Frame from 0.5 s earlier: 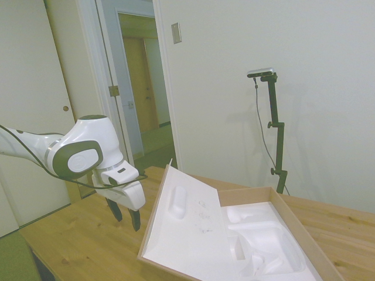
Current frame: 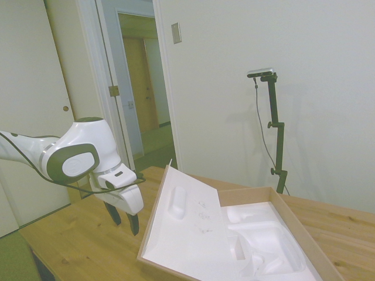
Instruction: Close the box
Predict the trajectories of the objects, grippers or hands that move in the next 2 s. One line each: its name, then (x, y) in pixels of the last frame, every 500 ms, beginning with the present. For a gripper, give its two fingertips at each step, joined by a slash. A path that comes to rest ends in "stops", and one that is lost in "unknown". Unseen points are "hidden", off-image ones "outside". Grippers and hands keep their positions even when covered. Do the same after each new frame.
cardboard box lid: (186, 227) (186, 227) (216, 218) (231, 224) (269, 235)
gripper: (135, 231)/(120, 222) (151, 209)/(136, 197) (192, 190)/(173, 171) (218, 190)/(197, 169) (232, 185)/(212, 164)

